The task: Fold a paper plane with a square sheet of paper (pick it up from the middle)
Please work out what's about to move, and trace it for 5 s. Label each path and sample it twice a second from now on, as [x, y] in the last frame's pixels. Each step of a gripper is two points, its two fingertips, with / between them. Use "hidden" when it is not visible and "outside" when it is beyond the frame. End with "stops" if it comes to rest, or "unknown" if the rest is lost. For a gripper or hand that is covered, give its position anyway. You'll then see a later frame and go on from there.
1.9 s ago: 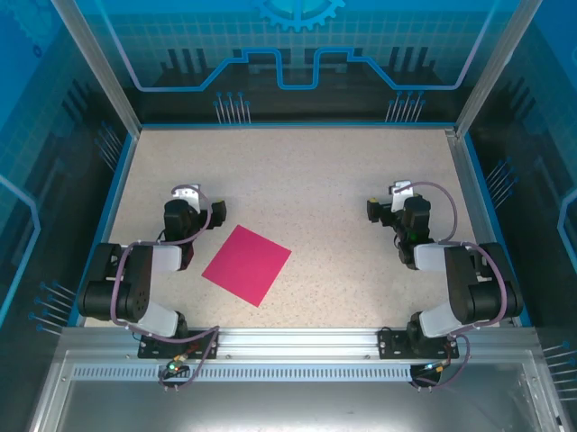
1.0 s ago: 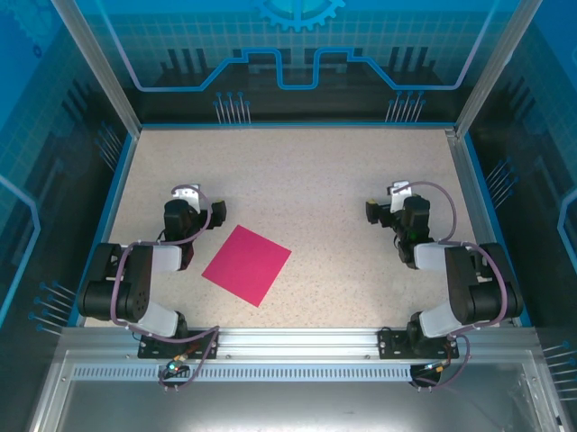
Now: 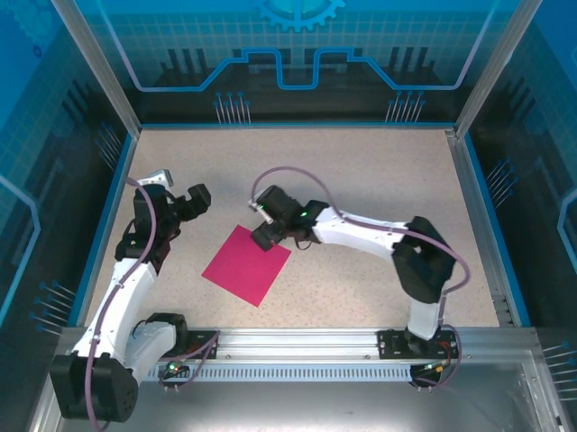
red square paper: [247, 265] [272, 248] [297, 231] [310, 224] [316, 223] [315, 223] [318, 215] [321, 219] [323, 226] [325, 233] [325, 233]
robot's left gripper: [172, 201]/[201, 189] [159, 214]/[187, 196] [155, 216]/[183, 198] [156, 217]/[183, 198] [179, 216]/[204, 199] [182, 216]/[207, 199] [182, 218]/[207, 201] [185, 220]/[210, 204] [185, 220]/[210, 203] [190, 220]/[215, 203] [209, 228]/[233, 212]
robot's right gripper: [261, 234]/[285, 212] [249, 256]/[266, 230] [278, 230]/[300, 211] [327, 212]/[356, 205] [285, 227]/[313, 221] [268, 238]/[296, 234] [268, 209]/[296, 212] [315, 204]/[343, 212] [320, 217]/[347, 225] [319, 244]/[348, 250] [308, 227]/[336, 224]

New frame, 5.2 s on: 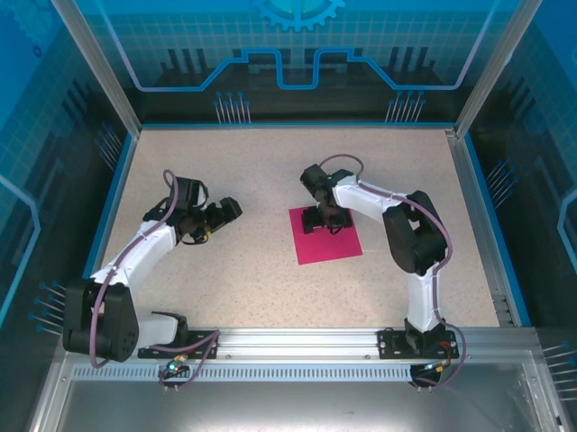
red square paper: [325, 233] [325, 233] [313, 228] [300, 223] [288, 219] [290, 224] [292, 230] [294, 234] stops
robot's left gripper: [213, 229]/[237, 213] [214, 230]/[238, 215] [214, 231]/[238, 215] [214, 231]/[239, 215] [234, 233]/[252, 220] [259, 230]/[270, 223] [281, 229]/[283, 227] [282, 237]/[283, 236] stops
robot's right gripper: [312, 231]/[338, 227] [313, 235]/[337, 231] [313, 236]/[336, 232] [317, 233]/[328, 232] [289, 216]/[294, 217] [291, 228]/[296, 230] [295, 231]/[301, 233] [297, 234]/[303, 236] [297, 232]/[303, 234] [301, 227]/[316, 228] [298, 231]/[314, 229]

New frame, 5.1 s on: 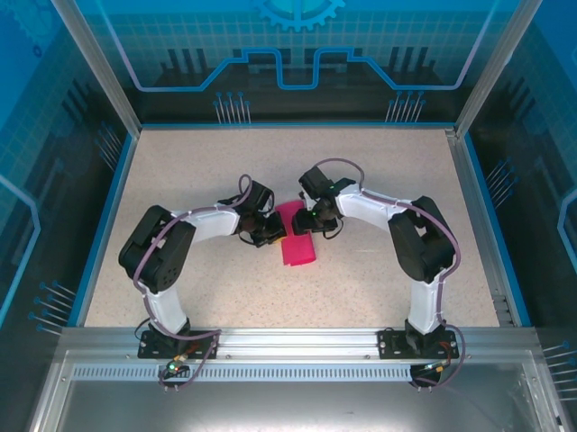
robot's left gripper: [284, 237]/[284, 237] [285, 231]/[289, 228] [281, 227]/[288, 223] [282, 233]/[286, 230] [292, 228]/[293, 228] [298, 223]/[299, 223] [311, 223]/[312, 223] [311, 225]/[312, 225] [297, 229]/[297, 229] [288, 238]/[289, 237] [285, 238]/[287, 237]
robot's right gripper: [299, 232]/[315, 230] [300, 229]/[316, 229] [302, 230]/[317, 230] [304, 230]/[318, 230] [309, 223]/[324, 225] [318, 219]/[330, 224] [324, 227]/[332, 230] [328, 231]/[337, 234] [318, 226]/[333, 229] [305, 229]/[321, 229] [305, 232]/[320, 231]

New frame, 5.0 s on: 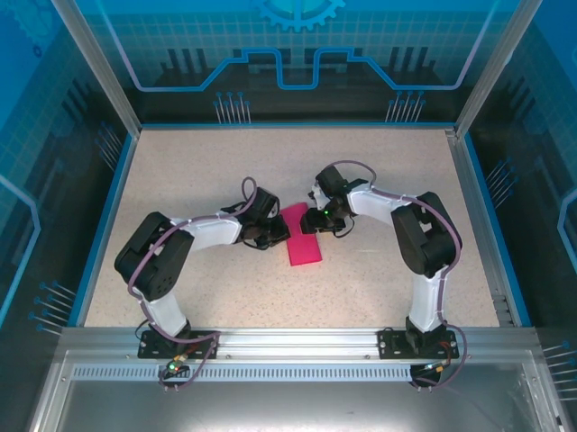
robot's left gripper: [285, 238]/[287, 237] [276, 232]/[283, 229] [274, 227]/[281, 224] [278, 227]/[285, 224] [282, 231]/[287, 229] [285, 232]/[290, 229] [288, 233]/[291, 231] [290, 235]/[292, 234] stops
robot's right gripper: [305, 232]/[320, 231] [306, 231]/[320, 231] [306, 233]/[320, 231] [305, 233]/[320, 232] [305, 233]/[321, 232] [305, 233]/[321, 232] [305, 233]/[321, 232] [305, 233]/[321, 232] [305, 233]/[320, 232] [307, 223]/[320, 223] [301, 236]/[305, 236]

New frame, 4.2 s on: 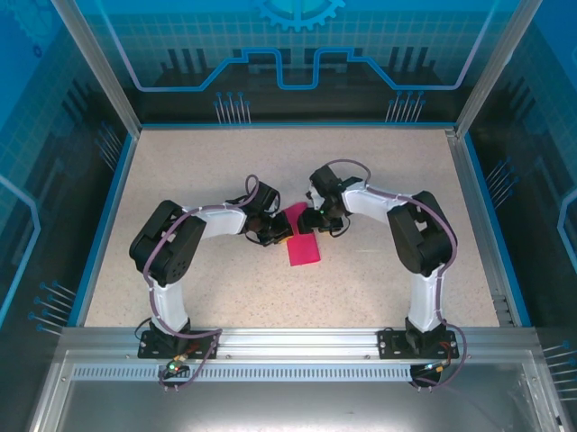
robot's right gripper: [303, 232]/[320, 231] [301, 223]/[311, 223] [305, 235]/[307, 235] [311, 234]/[312, 234] [305, 229]/[306, 229] [310, 244]/[311, 244] [310, 246]/[311, 246] [313, 257]/[314, 257] [315, 264]/[316, 264] [300, 225]/[301, 225] [305, 221]/[306, 221]

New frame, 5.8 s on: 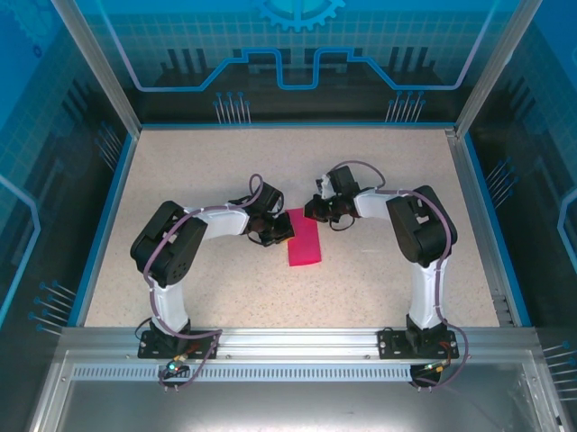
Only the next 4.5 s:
robot's left gripper: [291, 238]/[291, 238] [291, 238]/[291, 238] [291, 238]/[291, 238] [291, 238]/[291, 238] [289, 240]/[291, 239] [304, 226]/[308, 224] [315, 225]/[317, 224] stops
robot's right gripper: [305, 215]/[305, 215] [308, 209]/[309, 209] [318, 193]/[319, 194] [311, 229]/[312, 229] [314, 240]/[315, 240] [314, 241]/[314, 241] [318, 239]/[319, 239] [315, 240]/[316, 240] [314, 243]/[315, 244] [316, 255]/[317, 256]

